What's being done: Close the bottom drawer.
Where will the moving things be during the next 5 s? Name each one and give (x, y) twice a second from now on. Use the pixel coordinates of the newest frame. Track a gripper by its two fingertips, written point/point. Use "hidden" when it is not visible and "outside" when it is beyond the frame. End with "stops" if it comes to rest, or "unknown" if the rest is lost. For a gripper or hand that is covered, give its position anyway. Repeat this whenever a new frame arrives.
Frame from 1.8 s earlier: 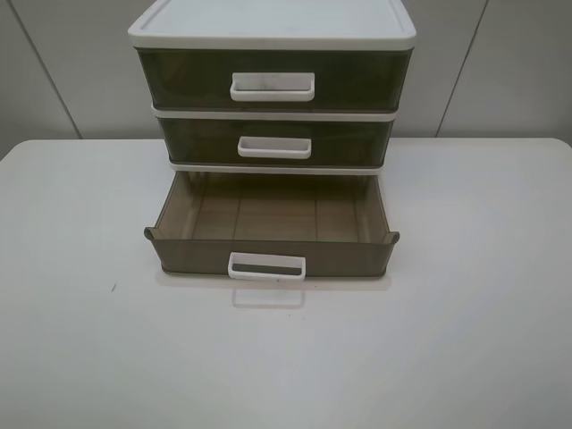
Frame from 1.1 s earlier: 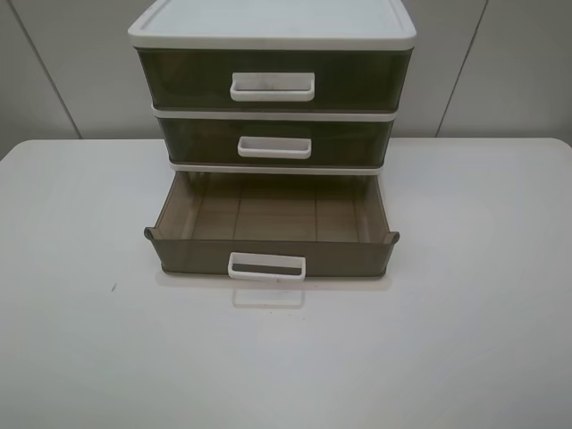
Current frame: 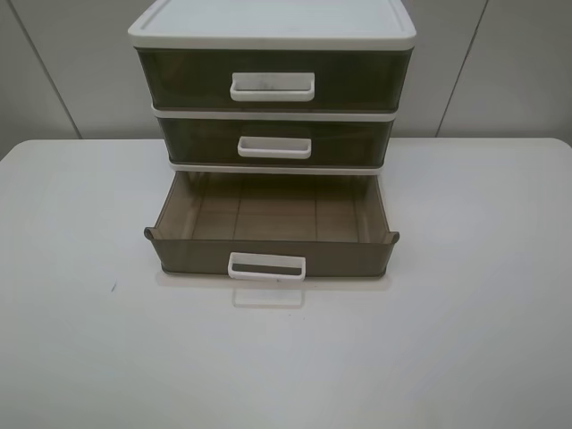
black robot gripper: outside (386, 148)/(387, 137) (275, 219)/(277, 209) (261, 238)/(263, 228) (252, 253)/(255, 243) (260, 252)/(264, 245) (268, 251)/(273, 246) (267, 251)/(273, 247) (265, 251)/(271, 247) (263, 244)/(269, 241) (262, 233)/(269, 230)

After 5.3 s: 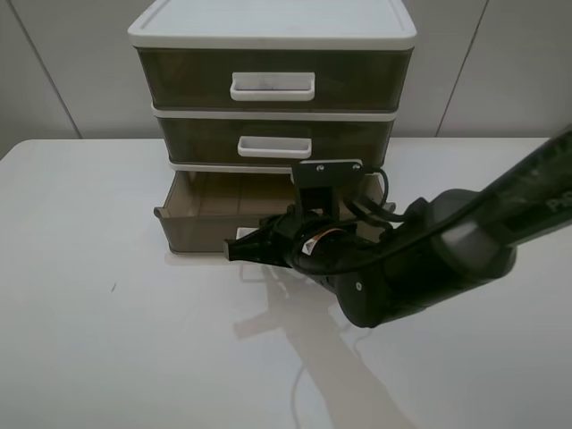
translucent olive drawer with white handle: (274, 213) (276, 208) (275, 204) (275, 202) (275, 202) (276, 201) (276, 200) (276, 197) stops
black robot gripper: (262, 226)/(268, 223) (265, 218)/(271, 215) (264, 208)/(270, 205) (262, 199)/(268, 196) (261, 202)/(268, 199) (263, 202)/(269, 199) (264, 202)/(270, 199) (263, 198)/(269, 195) (266, 194)/(272, 191) (268, 199)/(274, 196) (297, 204)/(302, 199)

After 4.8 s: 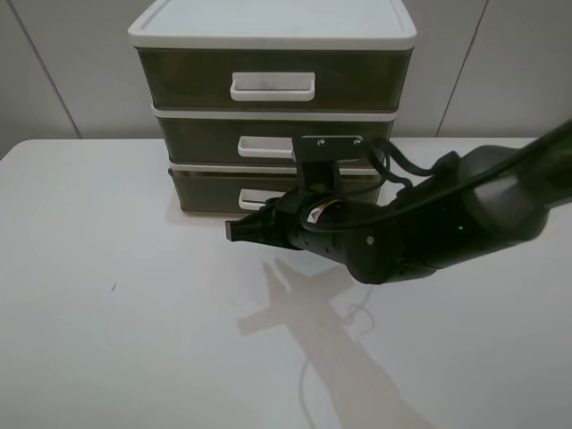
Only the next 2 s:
black robot gripper: (266, 206)/(273, 202) (361, 201)/(364, 193) outside outside outside

